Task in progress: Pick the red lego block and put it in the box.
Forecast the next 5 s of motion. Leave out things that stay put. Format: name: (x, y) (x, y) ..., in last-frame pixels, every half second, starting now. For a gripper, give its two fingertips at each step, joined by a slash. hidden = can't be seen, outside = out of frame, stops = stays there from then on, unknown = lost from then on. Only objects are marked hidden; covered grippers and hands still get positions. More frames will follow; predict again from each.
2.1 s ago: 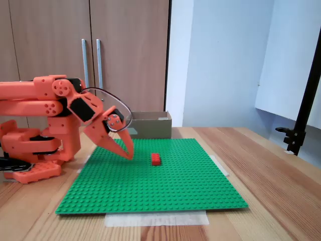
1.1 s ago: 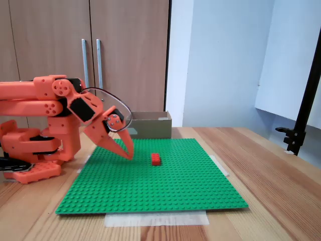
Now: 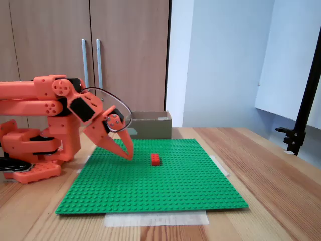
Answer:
gripper: (125, 170)/(126, 170) (125, 170)/(126, 170) (125, 170)/(126, 170) (125, 170)/(126, 170) (125, 170)/(126, 170) (125, 170)/(126, 170) (125, 170)/(126, 170) (127, 165)/(127, 165) (132, 148)/(132, 148) (143, 136)/(143, 136) (151, 141)/(151, 141)

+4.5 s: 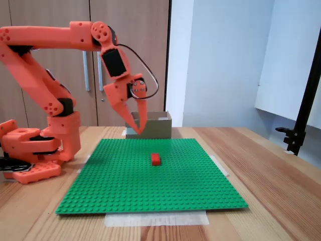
gripper: (143, 136)/(143, 136) (151, 141)/(151, 141) (150, 146)/(154, 146) (151, 151)/(169, 151) (149, 158)/(168, 157) (146, 161)/(165, 161) (147, 162)/(165, 162) (149, 163)/(164, 162) (151, 164)/(164, 163) (153, 164)/(162, 163) (153, 163)/(160, 162)

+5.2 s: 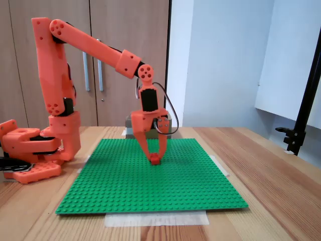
red lego block: (155, 159) (160, 144) (160, 127) (159, 111) (158, 102) (156, 105) (152, 112) (151, 114) hidden hidden hidden
gripper: (152, 163)/(159, 162) (159, 148)/(165, 147) (164, 126)/(169, 124) (160, 108)/(165, 106) (156, 102)/(160, 100) (154, 108)/(158, 106) (150, 115)/(153, 113) (149, 117)/(152, 115) (147, 116)/(151, 115) (146, 117)/(152, 114) (148, 99)/(152, 96)

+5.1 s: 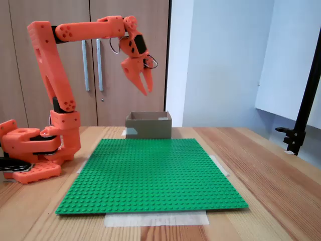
gripper: (148, 96)/(151, 93) (150, 90)/(150, 90) (160, 95)/(160, 95) (152, 113)/(152, 113) (141, 135)/(141, 135) (134, 160)/(134, 160) (131, 167)/(131, 167) stops

